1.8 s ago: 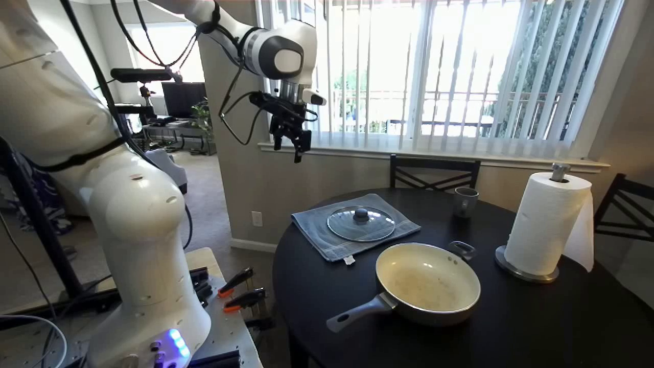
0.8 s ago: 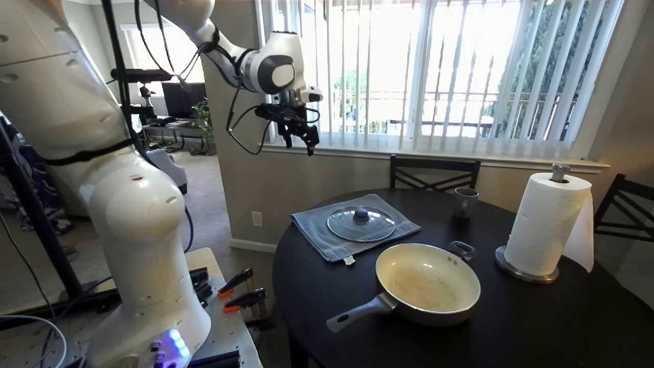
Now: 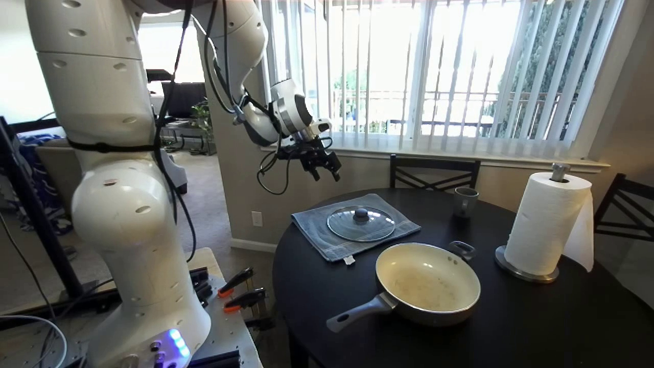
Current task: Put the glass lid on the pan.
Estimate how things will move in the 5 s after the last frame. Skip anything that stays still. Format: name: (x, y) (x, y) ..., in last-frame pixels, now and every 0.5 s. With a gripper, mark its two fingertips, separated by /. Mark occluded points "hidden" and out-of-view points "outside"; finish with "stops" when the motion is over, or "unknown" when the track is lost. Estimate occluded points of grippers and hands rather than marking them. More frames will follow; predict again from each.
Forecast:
gripper: (337, 180)/(319, 179) (335, 196)/(318, 192) (353, 202)/(338, 196) (355, 203)/(340, 196) (356, 217)/(342, 210) (357, 217)/(344, 209) (367, 220)/(354, 211) stops

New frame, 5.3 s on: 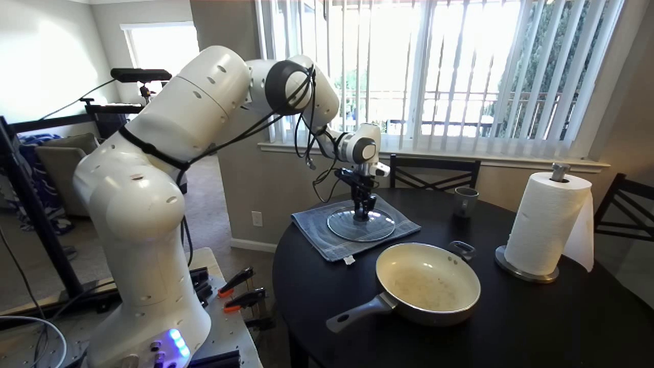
glass lid with grey knob: (361, 223) (362, 222) (373, 204) (385, 207) (413, 231) (421, 257) (425, 270) stops
gripper: (365, 218)/(358, 213) (366, 217)/(359, 212) (376, 199)/(369, 193) (388, 201)/(381, 195) (416, 224)/(409, 217) (425, 254)/(419, 245) (424, 261)/(421, 250) (423, 267)/(421, 255) (423, 264)/(421, 252) (430, 261)/(427, 245) (436, 244)/(430, 230)

